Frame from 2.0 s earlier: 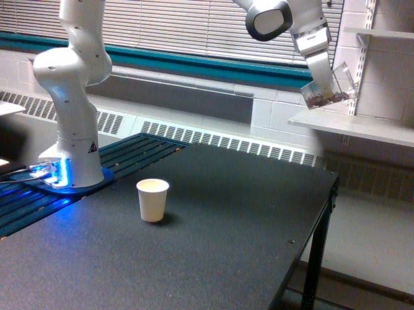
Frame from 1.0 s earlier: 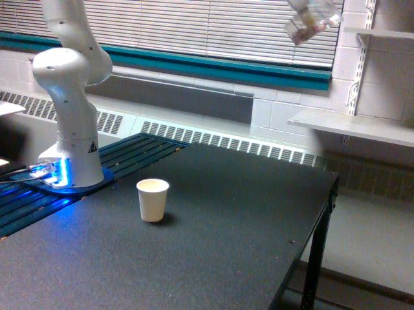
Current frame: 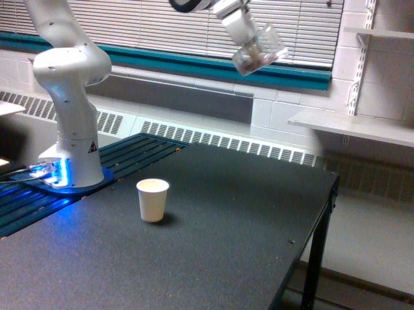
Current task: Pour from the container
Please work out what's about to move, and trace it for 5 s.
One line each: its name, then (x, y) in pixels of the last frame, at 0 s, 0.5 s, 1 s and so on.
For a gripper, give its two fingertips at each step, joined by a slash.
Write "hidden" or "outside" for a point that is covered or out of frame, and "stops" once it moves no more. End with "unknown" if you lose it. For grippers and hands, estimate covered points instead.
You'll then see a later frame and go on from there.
clear plastic cup: (260, 52) (239, 68) (218, 84) (202, 95) (195, 98) (188, 106) (183, 114) (172, 114) (160, 118) (148, 122) (137, 128)
pile of small reddish pieces: (257, 63) (235, 79) (214, 96) (198, 106) (190, 109) (183, 117) (177, 124) (168, 125) (156, 127) (143, 131) (131, 136)
gripper: (258, 58)/(258, 58) (231, 84)/(231, 83) (204, 105)/(206, 104) (200, 99)/(202, 98) (193, 104)/(194, 103) (186, 113)/(187, 112) (180, 121)/(182, 120) (171, 121)/(172, 120) (159, 122)/(160, 122) (147, 126)/(148, 126) (134, 131)/(135, 130)

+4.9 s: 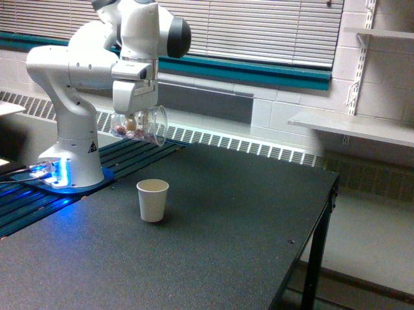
clear plastic cup: (140, 125) (128, 135) (115, 146) (99, 153) (88, 155) (94, 156) (100, 157) (107, 157) (112, 158) (116, 159) (119, 159)
pile of small reddish pieces: (135, 134) (123, 143) (111, 152) (96, 159) (85, 161) (92, 162) (99, 164) (106, 165) (112, 166) (115, 167) (119, 168)
gripper: (137, 129)/(139, 129) (123, 137)/(125, 137) (110, 147)/(112, 146) (94, 153)/(96, 152) (80, 155)/(83, 154) (86, 156)/(89, 155) (97, 160)/(99, 159) (108, 161)/(110, 160) (107, 160)/(108, 158) (110, 163)/(112, 162) (113, 162)/(114, 161)

